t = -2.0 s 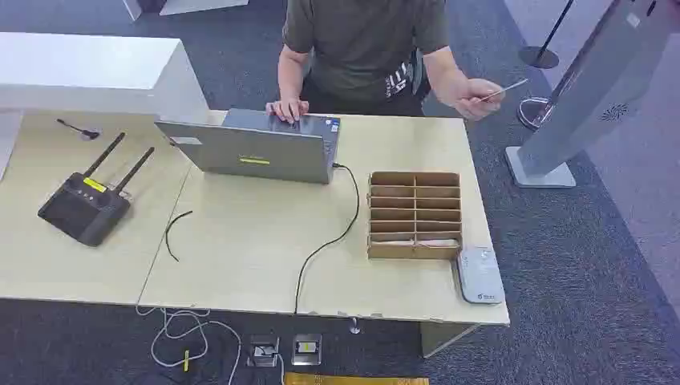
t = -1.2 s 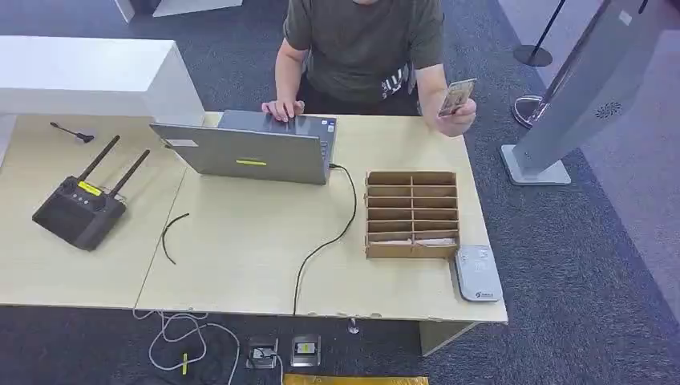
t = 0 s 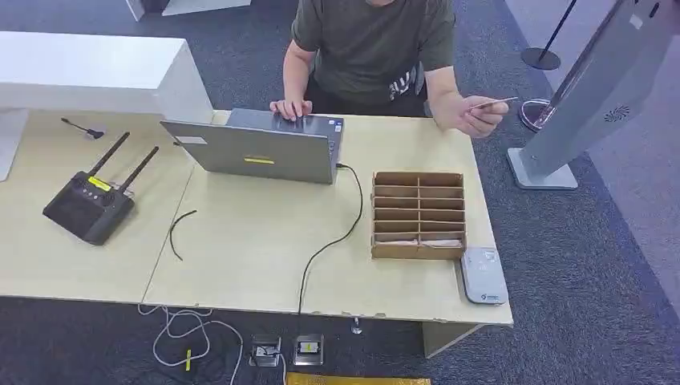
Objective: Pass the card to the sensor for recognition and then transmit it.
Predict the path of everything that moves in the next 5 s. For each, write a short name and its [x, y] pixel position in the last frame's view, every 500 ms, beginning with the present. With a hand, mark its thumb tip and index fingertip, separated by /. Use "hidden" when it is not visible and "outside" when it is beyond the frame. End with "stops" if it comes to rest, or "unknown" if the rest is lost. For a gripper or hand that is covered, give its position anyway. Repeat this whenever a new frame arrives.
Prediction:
printed tan card: [495, 102] [498, 116] [503, 146] [508, 170] [512, 183] [520, 205] [523, 230] [523, 245] [519, 256] [514, 267] [509, 270]
human hand on the right: [492, 101]/[507, 106] [496, 112]/[508, 118] [501, 138]/[513, 143] [507, 161]/[520, 163] [512, 174]/[527, 174] [473, 154]/[487, 157] [417, 146]/[423, 153] [398, 153]/[397, 163] stops
five-fingered robot hand: outside [615, 202]/[675, 157] [563, 209]/[606, 134] [524, 208]/[546, 138] [518, 199]/[522, 170] [516, 210]/[516, 199] [518, 234]/[518, 224] [518, 250]/[516, 239] [514, 260]/[510, 251] [510, 272]/[505, 264] [505, 275]/[498, 267]

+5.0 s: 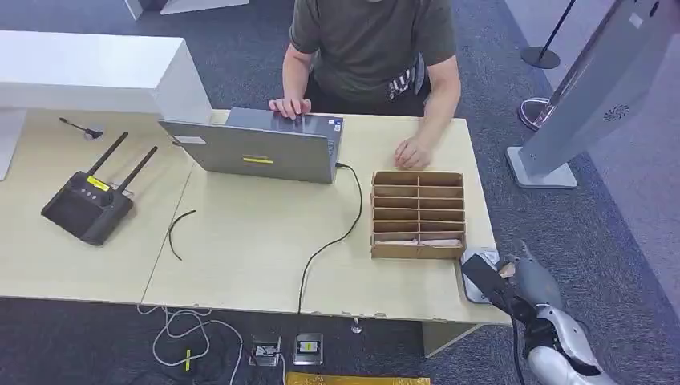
printed tan card: [509, 270] [523, 237] [545, 197] [527, 185] [488, 179] [450, 160] [413, 140] [398, 132] stops
human hand on the right: [396, 154]/[397, 164] [397, 150]/[397, 160] [475, 154]/[489, 175] [500, 165]/[507, 186] [471, 164]/[474, 181] [436, 151]/[441, 166] [401, 138]/[408, 151] [387, 133]/[395, 145] stops
five-fingered robot hand: [505, 275]/[498, 267] [516, 244]/[515, 233] [539, 204]/[535, 191] [520, 196]/[517, 178] [494, 206]/[497, 182] [490, 223]/[500, 185] [485, 240]/[504, 188] [484, 254]/[505, 195] [485, 265]/[504, 203] [479, 274]/[494, 211] [463, 276]/[475, 215]

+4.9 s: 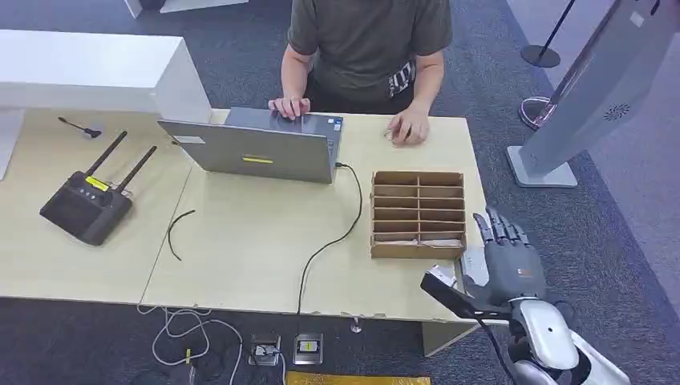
human hand on the right: [389, 132]/[398, 144] [388, 133]/[398, 144] [388, 133]/[397, 145] [388, 133]/[396, 145] [388, 133]/[397, 144] [390, 133]/[398, 144] [389, 133]/[398, 144] [389, 133]/[398, 144] [389, 133]/[397, 145] [397, 127]/[403, 143] [409, 108]/[410, 123]
five-fingered robot hand: [465, 277]/[476, 215] [455, 276]/[469, 215] [449, 273]/[466, 213] [447, 269]/[466, 211] [443, 268]/[457, 210] [440, 268]/[454, 211] [438, 270]/[450, 213] [436, 269]/[447, 214] [441, 255]/[442, 232] [437, 253]/[435, 240] [431, 254]/[428, 242]

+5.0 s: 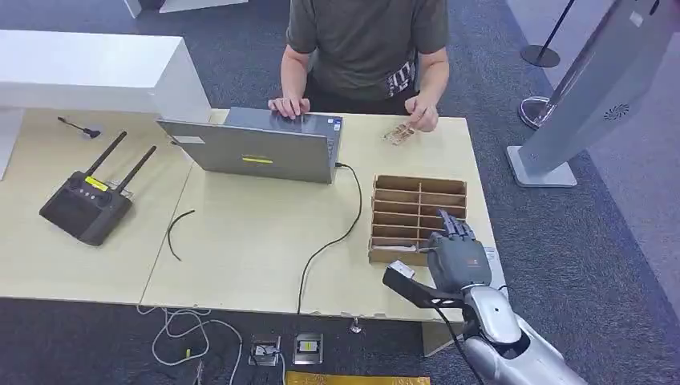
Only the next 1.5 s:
robot's right hand: [443, 257] [441, 257] [440, 257] [448, 224]

